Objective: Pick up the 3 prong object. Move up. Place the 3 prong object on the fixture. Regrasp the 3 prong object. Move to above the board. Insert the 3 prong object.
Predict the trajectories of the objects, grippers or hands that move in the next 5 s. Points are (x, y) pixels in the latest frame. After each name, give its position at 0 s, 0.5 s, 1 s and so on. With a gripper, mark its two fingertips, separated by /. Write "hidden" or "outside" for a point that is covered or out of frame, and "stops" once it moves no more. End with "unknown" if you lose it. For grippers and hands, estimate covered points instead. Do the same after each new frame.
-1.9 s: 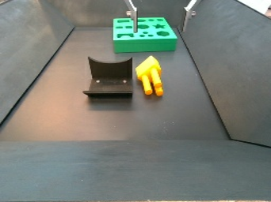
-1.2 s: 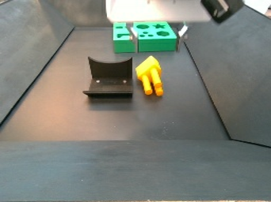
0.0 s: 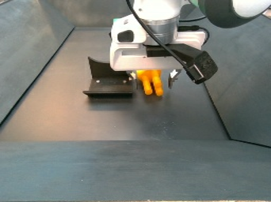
yellow three-prong object: (150, 75) (150, 75) (151, 75) (152, 75) (153, 70) (154, 63) (156, 49) (159, 27) (153, 13) (137, 10) (123, 9)
gripper: (137, 88)/(167, 87) (138, 90)/(167, 89) (143, 91)/(161, 90) (145, 91)/(158, 90) (146, 93)/(160, 93) (147, 83)/(161, 83) (147, 68)/(163, 68) (149, 44)/(167, 44) (145, 30)/(163, 30) (127, 29)/(144, 29) (113, 29)/(131, 29)

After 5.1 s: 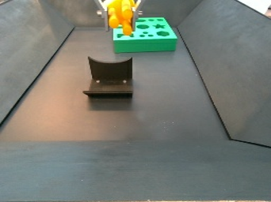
yellow three-prong object: (121, 9) (108, 8) (107, 4) (108, 18) (109, 42) (110, 63) (109, 69) (108, 69) stops
gripper: (111, 29)/(129, 29) (100, 28)/(117, 28) (99, 26)/(116, 26) (100, 36)/(117, 36) (103, 62)/(118, 62) (103, 83)/(116, 82) (94, 83)/(124, 82) (90, 65)/(122, 65) (87, 45)/(122, 44) (88, 10)/(124, 8) (89, 8)/(124, 4)

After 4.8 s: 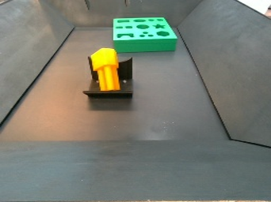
yellow three-prong object: (106, 69) (106, 69) (106, 69) (106, 69) (106, 69) (106, 69) (106, 69) (107, 69) (109, 69) (111, 67) (108, 51)
gripper: (89, 7)/(124, 4) (89, 9)/(124, 5) (89, 9)/(125, 5) (89, 7)/(127, 5) (89, 6)/(127, 3) (89, 9)/(127, 5) (94, 38)/(129, 35) (96, 57)/(128, 55) (96, 69)/(127, 67) (105, 69)/(119, 67) (102, 53)/(117, 53)

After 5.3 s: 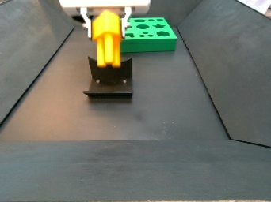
yellow three-prong object: (107, 38) (107, 15) (108, 1) hidden hidden hidden hidden hidden (143, 0) (144, 6) (147, 13)
gripper: (101, 39)/(116, 39) (98, 12)/(116, 12) outside outside outside outside outside outside outside outside (142, 8)/(152, 9)

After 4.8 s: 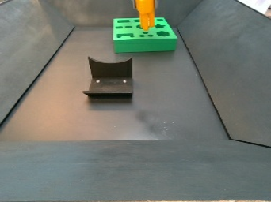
yellow three-prong object: (146, 12) (148, 15) (147, 17) (146, 19) (146, 19) (145, 19) (143, 19) (140, 19) (142, 19) (146, 19) (147, 19)
gripper: (140, 7)/(150, 7) (144, 9)/(153, 10) (146, 12)/(152, 14) (145, 13)/(150, 15) (147, 14)/(152, 17) (147, 13)/(153, 16) (144, 13)/(149, 16) (139, 13)/(144, 16) (138, 13)/(142, 16) (147, 14)/(151, 17) (147, 14)/(153, 16)

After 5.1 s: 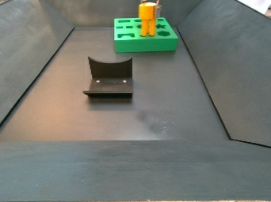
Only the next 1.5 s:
yellow three-prong object: (147, 19) (145, 19) (143, 29) (145, 33)
gripper: (147, 14)/(153, 16) (144, 14)/(150, 16) (144, 24)/(149, 26) (145, 30)/(150, 33)

